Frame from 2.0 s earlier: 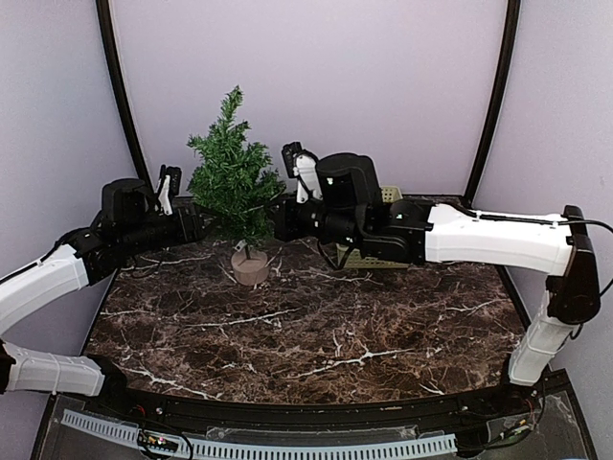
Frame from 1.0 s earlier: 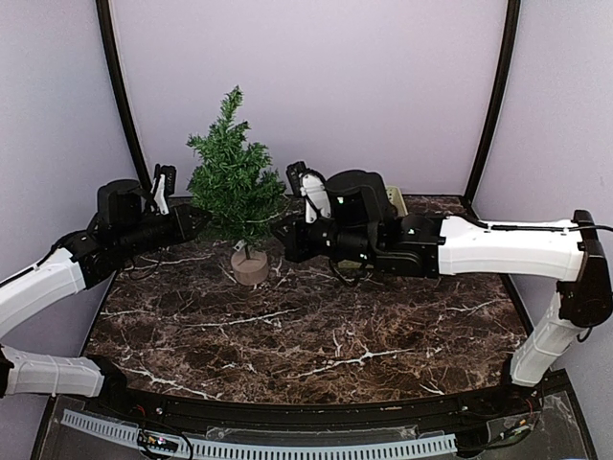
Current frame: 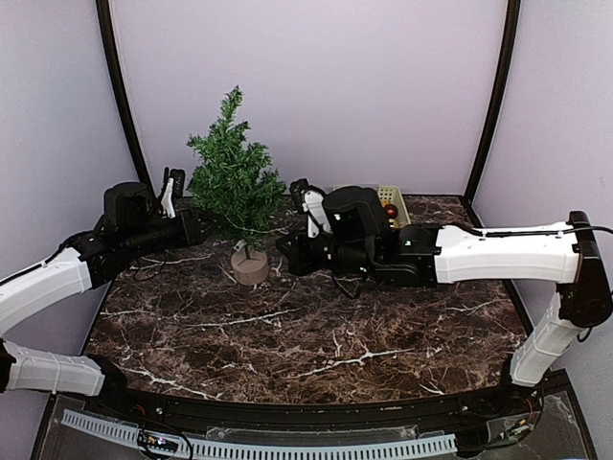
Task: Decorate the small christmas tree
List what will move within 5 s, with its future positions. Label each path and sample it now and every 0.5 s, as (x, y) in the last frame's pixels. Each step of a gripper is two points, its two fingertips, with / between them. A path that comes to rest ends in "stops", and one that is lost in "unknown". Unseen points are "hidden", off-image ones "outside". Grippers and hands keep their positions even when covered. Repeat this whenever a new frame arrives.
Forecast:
thin wire string lights: (245, 230) (247, 230) (248, 230) (247, 229) (249, 232) (250, 232) (255, 233) (257, 231) (259, 228) (261, 223) (263, 215)
robot's left gripper: (212, 222)/(221, 220) (211, 221)/(212, 220) (208, 223)/(221, 220) (212, 217)/(225, 214) (212, 214)/(215, 213) (211, 215)/(212, 214) (208, 218)/(209, 218) (203, 217)/(204, 217) (199, 218)/(200, 218) stops
robot's right gripper: (278, 244)/(279, 244) (286, 242)/(287, 242) (289, 247)/(290, 247) (287, 246)/(288, 246) (284, 253)/(285, 253) (288, 251)/(289, 251) (307, 254)/(308, 254) (325, 269)/(326, 269) (326, 271)/(327, 271) (327, 239)/(328, 239) (322, 221)/(323, 221)

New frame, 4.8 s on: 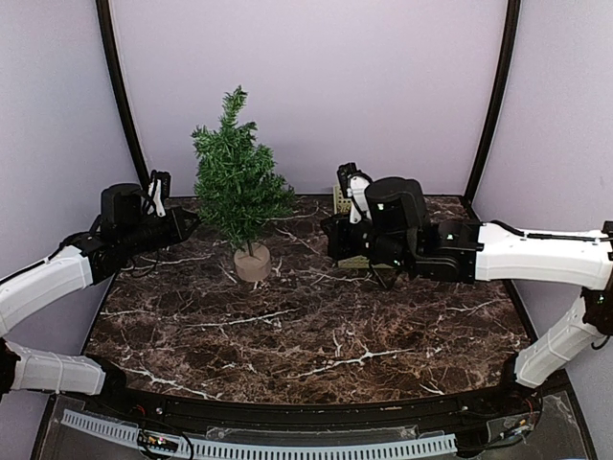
thin wire string lights: (262, 219) (263, 212) (260, 215) (259, 212) (261, 207) (260, 202) (256, 201) (255, 201) (254, 205) (251, 211) (247, 211)
robot's left gripper: (198, 219)/(199, 219) (198, 219)/(199, 219) (198, 218)/(198, 218) (183, 213)/(204, 208) (208, 242)/(225, 238) (217, 241)/(219, 241) (216, 240)/(217, 240) (215, 240)/(215, 239) (204, 235)/(205, 235) (199, 218)/(204, 216) (198, 227)/(217, 223)
robot's right gripper: (323, 223)/(323, 223) (328, 207)/(328, 207) (316, 218)/(317, 218) (307, 202)/(308, 202) (313, 194)/(314, 194) (306, 180)/(307, 180) (295, 176)/(296, 175) (291, 160)/(292, 159) (295, 179)/(296, 179) (288, 229)/(288, 229) (281, 227)/(281, 227)

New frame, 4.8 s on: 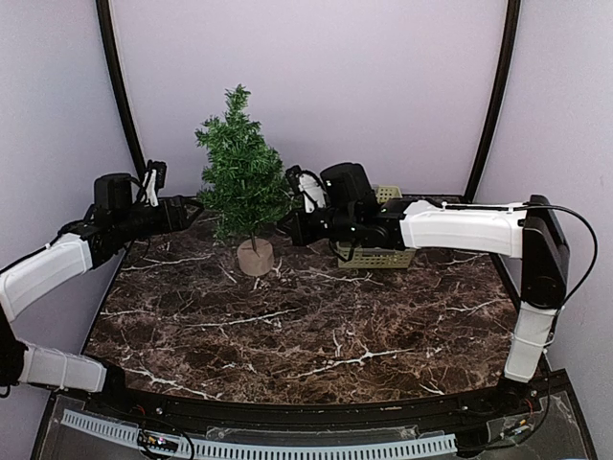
small green Christmas tree: (245, 183) (241, 186) (237, 189) (230, 193) (227, 192) (226, 192) (226, 192) (225, 191) (217, 184) (209, 192) (208, 193)
thin wire string lights: (248, 211) (245, 212) (242, 212) (235, 214) (231, 212) (233, 205) (235, 200) (234, 201) (226, 209) (218, 216) (216, 217)
robot's left gripper: (185, 212)/(204, 208) (213, 243)/(224, 239) (220, 236)/(221, 235) (192, 229)/(194, 229) (163, 215)/(183, 210) (184, 213)/(205, 209) (201, 221)/(214, 217) (205, 214)/(206, 214) (186, 206)/(187, 205) (177, 203)/(181, 202) (137, 206)/(159, 201)
robot's right gripper: (279, 226)/(280, 225) (283, 224)/(284, 223) (285, 224)/(285, 224) (264, 244)/(264, 244) (257, 241)/(258, 240) (280, 205)/(280, 205) (283, 194)/(284, 194) (280, 192)/(280, 192) (269, 213)/(270, 213) (244, 234)/(245, 233) (238, 234)/(238, 234)

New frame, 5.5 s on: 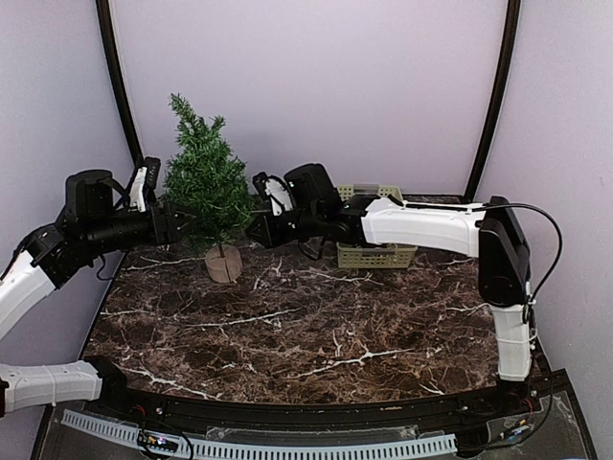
thin wire string lights: (220, 218) (223, 222) (225, 225) (226, 230) (226, 233) (223, 232) (221, 231) (218, 230) (215, 231) stops
robot's left gripper: (181, 216)/(199, 213) (182, 223)/(202, 218) (174, 236)/(195, 229) (171, 247)/(193, 238) (173, 256)/(197, 247) (181, 260)/(205, 247) (190, 253)/(202, 245) (178, 248)/(179, 247) (174, 241)/(175, 240) stops
robot's right gripper: (247, 233)/(253, 232) (288, 251)/(314, 244) (361, 240)/(387, 246) (368, 223)/(390, 230) (361, 231)/(382, 229) (352, 223)/(377, 223) (321, 260)/(342, 266) (287, 274)/(307, 271) (229, 310)/(242, 287) (212, 314)/(224, 288) (221, 306)/(224, 300)

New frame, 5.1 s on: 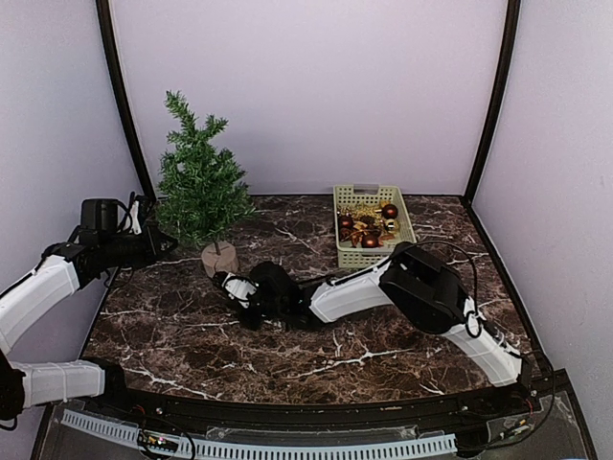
thin wire string lights: (213, 232) (206, 234) (210, 232) (217, 225) (219, 220) (228, 200) (214, 189) (215, 189) (215, 191) (215, 193) (213, 201)
robot's left gripper: (175, 243)/(176, 243) (159, 240)/(159, 239) (156, 236)/(157, 235) (155, 236)/(156, 235) (139, 233)/(157, 225) (138, 220)/(155, 214) (147, 226)/(160, 219) (154, 227)/(160, 224) (161, 222)/(162, 221) (164, 220)/(164, 220) (161, 210)/(162, 209)
robot's right gripper: (229, 304)/(229, 304) (269, 276)/(269, 275) (276, 263)/(277, 263) (304, 244)/(305, 243) (312, 223)/(312, 222) (302, 169)/(302, 168) (273, 140)/(274, 140) (279, 140)/(280, 140) (281, 142)/(282, 142) (276, 157)/(277, 157) (277, 193)/(277, 193)

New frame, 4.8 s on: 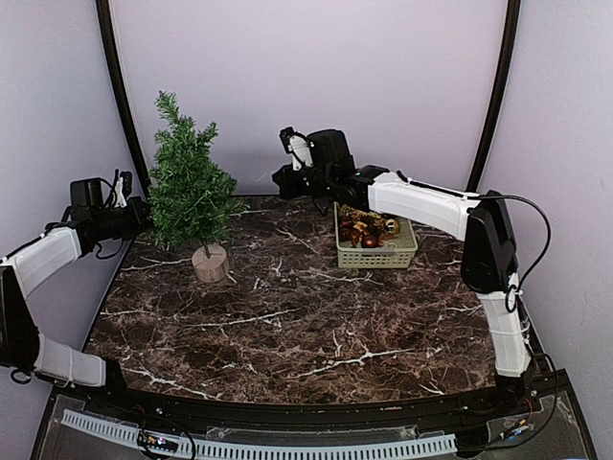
thin wire string lights: (214, 198) (211, 205) (209, 208) (208, 209) (202, 215) (195, 221) (198, 216) (200, 197) (202, 200) (199, 216) (197, 224)
robot's left gripper: (162, 212)/(162, 212) (147, 211)/(158, 203) (153, 228)/(167, 221) (174, 242)/(180, 239) (153, 240)/(154, 240) (134, 218)/(143, 214) (134, 216)/(152, 208) (164, 252)/(183, 241) (170, 252)/(177, 248) (171, 250)/(173, 249) (170, 252)/(171, 251)
robot's right gripper: (276, 178)/(276, 178) (271, 211)/(272, 211) (264, 227)/(264, 227) (263, 227)/(264, 226) (261, 238)/(262, 238) (232, 270)/(233, 269) (250, 221)/(250, 221) (257, 167)/(257, 167) (260, 185)/(261, 185) (254, 206)/(254, 205) (258, 223)/(259, 223)

